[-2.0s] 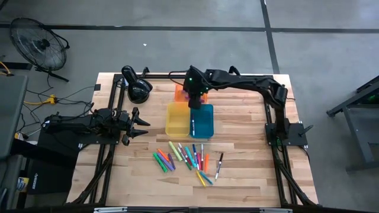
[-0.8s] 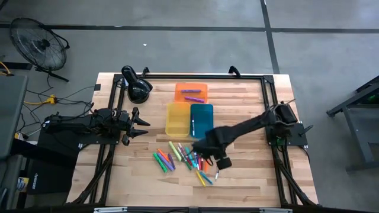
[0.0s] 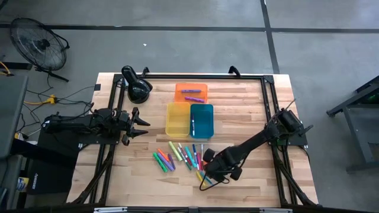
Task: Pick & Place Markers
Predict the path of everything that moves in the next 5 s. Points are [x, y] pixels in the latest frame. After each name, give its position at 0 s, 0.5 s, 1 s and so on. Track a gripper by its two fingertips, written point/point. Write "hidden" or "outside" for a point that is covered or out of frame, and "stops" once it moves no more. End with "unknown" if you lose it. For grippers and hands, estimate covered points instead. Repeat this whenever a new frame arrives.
right gripper: [216, 164]/[223, 169] [215, 166]/[223, 170] [216, 166]/[222, 169] [218, 167]/[220, 168] [218, 166]/[220, 167] [217, 165]/[220, 166] [216, 161]/[218, 162] [213, 151]/[215, 152] [209, 136]/[211, 136] [206, 124]/[208, 124] [204, 120]/[206, 121]

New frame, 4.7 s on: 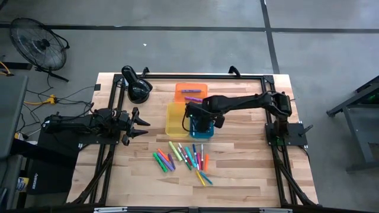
right gripper: [204, 120]/[207, 120] [203, 121]/[206, 121] [203, 122]/[205, 122] [201, 120]/[207, 122] [200, 120]/[206, 125] [203, 129]/[206, 136] [206, 149]/[207, 157] [207, 161]/[206, 169] [207, 163]/[204, 169] [207, 163]/[203, 169] [207, 162]/[201, 167]

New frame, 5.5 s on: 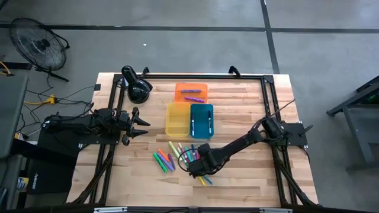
right gripper: [207, 162]/[201, 168] [207, 162]/[201, 168] [207, 159]/[201, 165] [206, 161]/[203, 164] [205, 162]/[203, 164] [203, 159]/[200, 162] [195, 147]/[192, 149] [185, 130]/[182, 133] [183, 122]/[180, 125] [187, 130]/[184, 133] [191, 137]/[188, 142]

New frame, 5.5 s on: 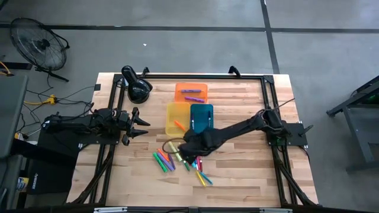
right gripper: [195, 144]/[191, 150] [203, 161]/[199, 168] [208, 173]/[204, 180] [209, 175]/[205, 182] [209, 175]/[205, 182] [208, 175]/[204, 182] [208, 175]/[205, 181] [208, 174]/[205, 179] stops

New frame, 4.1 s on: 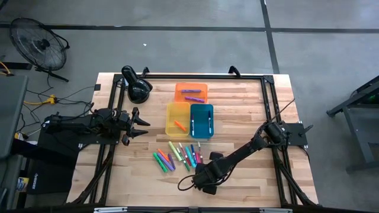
white marker with brown cap: [201, 155] [202, 154] [204, 154] [208, 153] [212, 152] [215, 150] [219, 149] [223, 147] [227, 144] [232, 142] [236, 138]
right gripper: [208, 174]/[206, 177] [206, 174]/[204, 177] [205, 174]/[203, 177] [197, 160]/[195, 163] [190, 146]/[188, 149] [189, 135]/[187, 138] [187, 124]/[185, 127] [187, 117]/[184, 121] [189, 117]/[184, 122] [189, 119]/[184, 125] [191, 125]/[186, 131]

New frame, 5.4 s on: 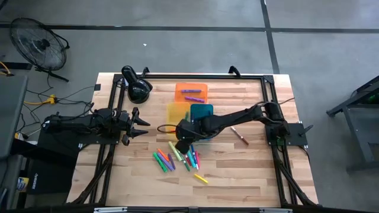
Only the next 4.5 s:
white marker with brown cap: [239, 135] [243, 132] [247, 128] hidden [253, 118] [254, 116] stops
right gripper: [192, 130]/[187, 136] [204, 138]/[200, 144] [218, 143]/[214, 149] [239, 127]/[236, 134] [247, 114]/[244, 120] [248, 109]/[245, 115] [249, 106]/[246, 112] [249, 107]/[246, 113] [248, 109]/[246, 112] [247, 110]/[246, 113]

